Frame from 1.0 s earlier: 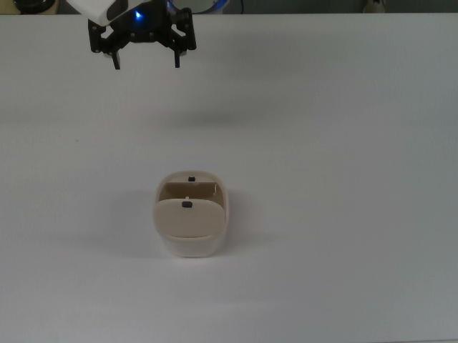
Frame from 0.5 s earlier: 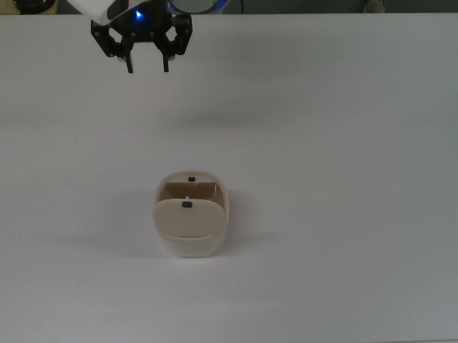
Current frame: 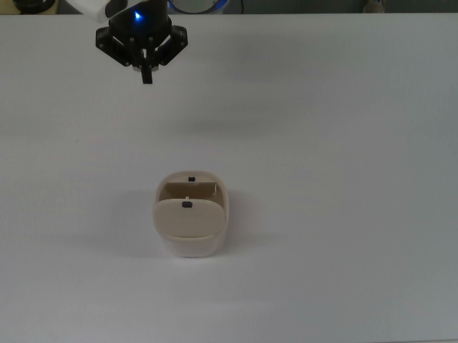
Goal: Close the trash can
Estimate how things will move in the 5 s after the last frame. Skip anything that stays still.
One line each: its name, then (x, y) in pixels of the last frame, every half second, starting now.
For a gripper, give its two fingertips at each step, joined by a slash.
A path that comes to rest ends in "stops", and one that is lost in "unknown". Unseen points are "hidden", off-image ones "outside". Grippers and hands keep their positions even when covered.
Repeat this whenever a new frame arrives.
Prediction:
beige trash can lid: (189, 218) (189, 218) (189, 218) (189, 213) (190, 204) stops
gripper: (145, 80)/(150, 80) (142, 145)/(143, 145) (157, 197)/(158, 197) (177, 216)/(177, 216) (184, 186)/(185, 186) (198, 188)/(198, 188) (183, 168)/(183, 168) (165, 81)/(166, 81) (134, 66)/(163, 65) (120, 61)/(175, 61) (120, 58)/(174, 59)

